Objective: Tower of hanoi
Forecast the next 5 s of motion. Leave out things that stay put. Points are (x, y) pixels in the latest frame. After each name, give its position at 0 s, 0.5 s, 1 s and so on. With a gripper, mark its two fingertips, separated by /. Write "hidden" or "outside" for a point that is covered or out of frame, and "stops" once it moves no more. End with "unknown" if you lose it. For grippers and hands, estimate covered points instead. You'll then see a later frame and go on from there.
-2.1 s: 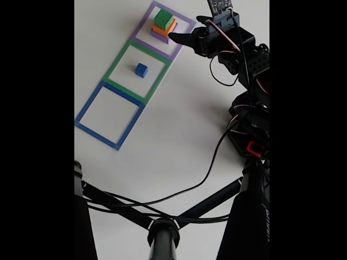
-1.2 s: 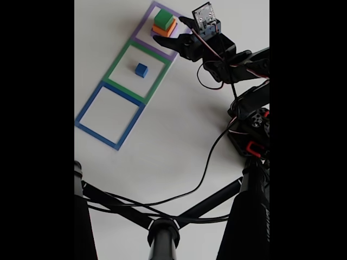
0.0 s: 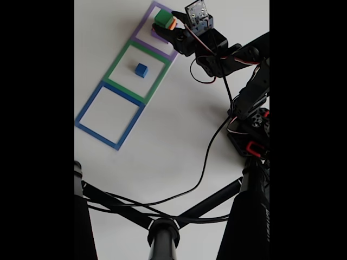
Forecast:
green cube: (164, 19) (162, 19) (159, 8) (158, 9) (148, 36) (133, 78) (123, 100) (118, 108) (113, 115) (110, 113) (109, 113)
black robot gripper: (152, 25)/(172, 12) (154, 23)/(169, 13) (152, 12)/(167, 4) (151, 15)/(166, 3) (142, 45)/(154, 26) (128, 89)/(134, 65) (120, 111)/(123, 88) (115, 118)/(118, 98) (111, 123)/(113, 106) (108, 121)/(111, 104) (108, 128)/(111, 104)

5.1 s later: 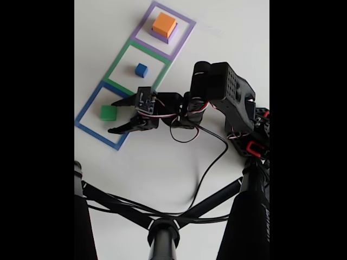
black robot gripper: (108, 131)/(111, 105) (104, 118)/(109, 94) (131, 70)/(133, 63) (139, 74)/(148, 59) (147, 77)/(162, 55) (149, 80)/(168, 53) (141, 84)/(159, 54) (136, 85)/(153, 56) (130, 87)/(146, 59) (131, 85)/(144, 62) (135, 76)/(144, 63)

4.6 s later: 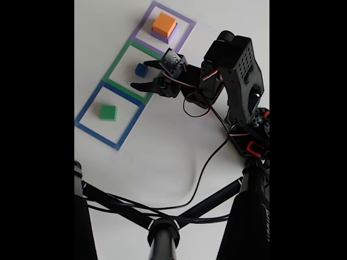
small blue cube: (142, 70) (142, 69) (142, 70) (153, 67) (164, 63) (161, 79) (130, 96) (113, 107) (109, 109) (107, 110) (107, 111)
black robot gripper: (131, 84)/(144, 63) (136, 74)/(144, 63) (136, 75)/(143, 64) (147, 74)/(154, 60) (158, 73)/(165, 56) (156, 89)/(160, 71) (126, 104)/(130, 88) (109, 114)/(113, 100) (105, 116)/(107, 102) (102, 116)/(105, 103) (101, 117)/(104, 104)

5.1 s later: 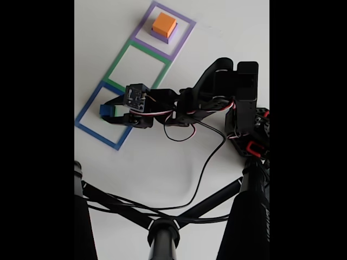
black robot gripper: (101, 117)/(104, 104) (100, 128)/(104, 103) (118, 88)/(121, 73) (136, 49)/(139, 42) (177, 29)/(177, 22) (205, 16)/(208, 7) (183, 23)/(211, 7) (167, 30)/(199, 9) (162, 33)/(195, 13) (158, 35)/(189, 15) (150, 38)/(179, 16)

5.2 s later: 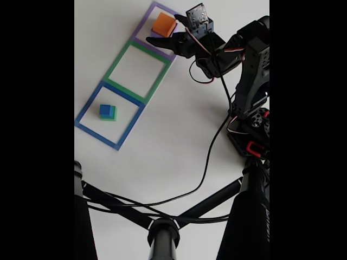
orange block: (164, 25) (164, 25) (164, 23) (160, 17) (158, 11) (163, 18) (168, 37) (149, 58) (143, 63) (137, 68) (138, 69)
black robot gripper: (146, 39)/(175, 16) (150, 33)/(173, 16) (153, 29)/(172, 17) (151, 24)/(169, 12) (149, 19)/(168, 4) (156, 29)/(173, 9) (162, 49)/(179, 24) (143, 67)/(157, 47) (137, 72)/(150, 53) (131, 77)/(143, 60) (132, 79)/(144, 60)

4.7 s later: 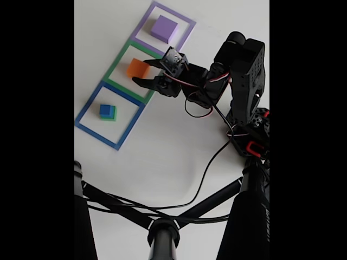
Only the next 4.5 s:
black robot gripper: (132, 79)/(144, 61) (131, 79)/(144, 60) (133, 75)/(144, 57) (138, 65)/(146, 51) (148, 57)/(152, 48) (171, 64)/(173, 56) (172, 80)/(173, 71) (140, 103)/(146, 78) (119, 122)/(125, 90) (113, 126)/(118, 95)

